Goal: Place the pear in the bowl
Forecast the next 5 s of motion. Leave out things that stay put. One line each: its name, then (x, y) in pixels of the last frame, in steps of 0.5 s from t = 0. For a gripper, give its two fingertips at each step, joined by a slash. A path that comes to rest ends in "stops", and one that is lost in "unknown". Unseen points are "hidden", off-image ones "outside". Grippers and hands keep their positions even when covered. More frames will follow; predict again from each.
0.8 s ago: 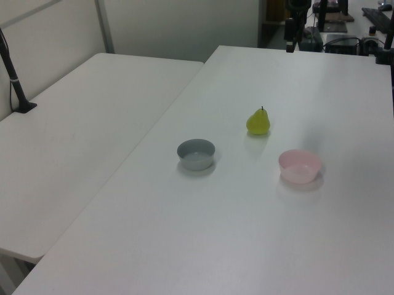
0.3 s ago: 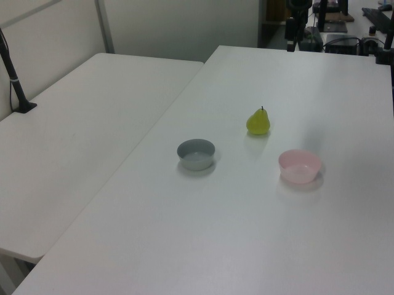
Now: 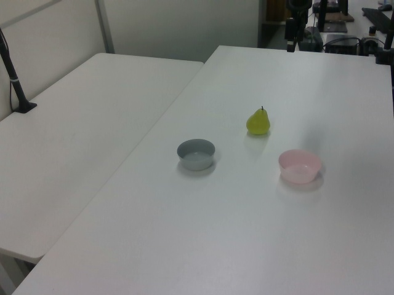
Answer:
green pear: (259, 122) (259, 122) (259, 122) (259, 122) (259, 122) (259, 122) (259, 122) (259, 122) (259, 122) (259, 113) (267, 89)
gripper: (300, 41)/(291, 52) (300, 42)/(291, 53) (299, 44)/(290, 54) (292, 54)/(284, 66) (275, 67)/(268, 80) (264, 89)/(258, 103) (261, 107)/(258, 122) (262, 117)/(260, 133) (262, 121)/(261, 133) (262, 112)/(261, 124) (275, 75)/(273, 85)

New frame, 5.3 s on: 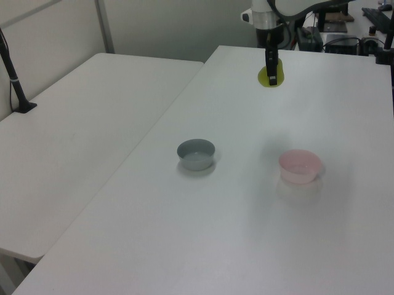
green pear: (272, 74) (273, 80) (286, 84) (295, 112) (295, 137) (296, 156) (298, 161) stops
gripper: (274, 74)/(274, 84) (274, 78)/(276, 90) (287, 83)/(292, 94) (295, 110)/(302, 122) (294, 135)/(301, 148) (296, 153)/(304, 167) (296, 157)/(304, 171) (293, 145)/(301, 164) (293, 101)/(299, 118) (295, 69)/(295, 84) (307, 51)/(301, 63)

